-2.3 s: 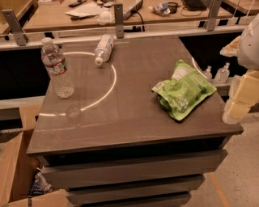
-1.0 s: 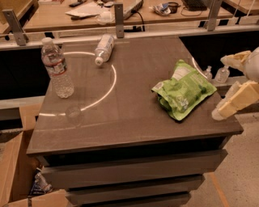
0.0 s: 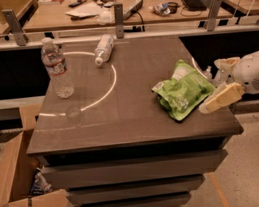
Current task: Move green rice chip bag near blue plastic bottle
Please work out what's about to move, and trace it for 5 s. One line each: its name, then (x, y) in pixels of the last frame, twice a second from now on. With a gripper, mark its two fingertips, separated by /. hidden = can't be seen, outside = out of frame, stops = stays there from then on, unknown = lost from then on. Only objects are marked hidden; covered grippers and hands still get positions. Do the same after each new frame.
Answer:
green rice chip bag: (183, 90) (183, 90) (183, 90) (183, 90) (183, 90) (182, 90) (177, 89) (173, 86) stops
robot gripper: (201, 110)/(216, 63) (194, 108)/(209, 62) (188, 107)/(203, 63) (183, 106)/(197, 64) (181, 106)/(193, 68) (179, 106)/(189, 72) (176, 101)/(182, 74) (178, 83)/(179, 73) (180, 70)/(180, 66) (184, 63)/(183, 60) (189, 65)/(188, 62)

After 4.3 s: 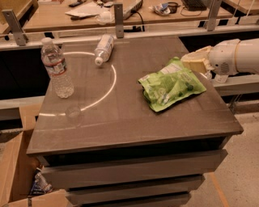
green rice chip bag: (171, 85) (171, 85) (171, 85) (171, 85) (170, 86) (170, 86) (169, 85) (168, 84) (166, 82) (164, 78) (161, 69)
robot gripper: (183, 63)/(182, 59) (187, 64)/(186, 61) (192, 66)/(191, 63) (187, 74)/(192, 62) (182, 81)/(193, 61) (179, 88)/(194, 62) (178, 90)/(191, 67) (176, 89)/(188, 70) (174, 85)/(185, 70) (172, 80)/(182, 67) (169, 70)/(179, 59)

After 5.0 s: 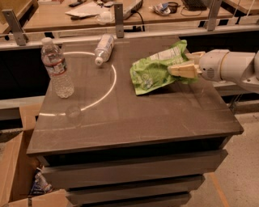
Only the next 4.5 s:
green rice chip bag: (161, 69) (158, 60) (154, 53) (149, 48) (143, 46) (140, 46) (139, 47) (139, 50) (139, 53) (139, 53)
robot gripper: (169, 70)/(179, 59) (165, 60)/(175, 50) (160, 52)/(170, 44) (155, 46)/(165, 39) (149, 44)/(159, 38) (146, 44)/(156, 38) (145, 45)/(155, 39) (141, 49)/(156, 39) (136, 53)/(160, 38) (135, 54)/(163, 38)

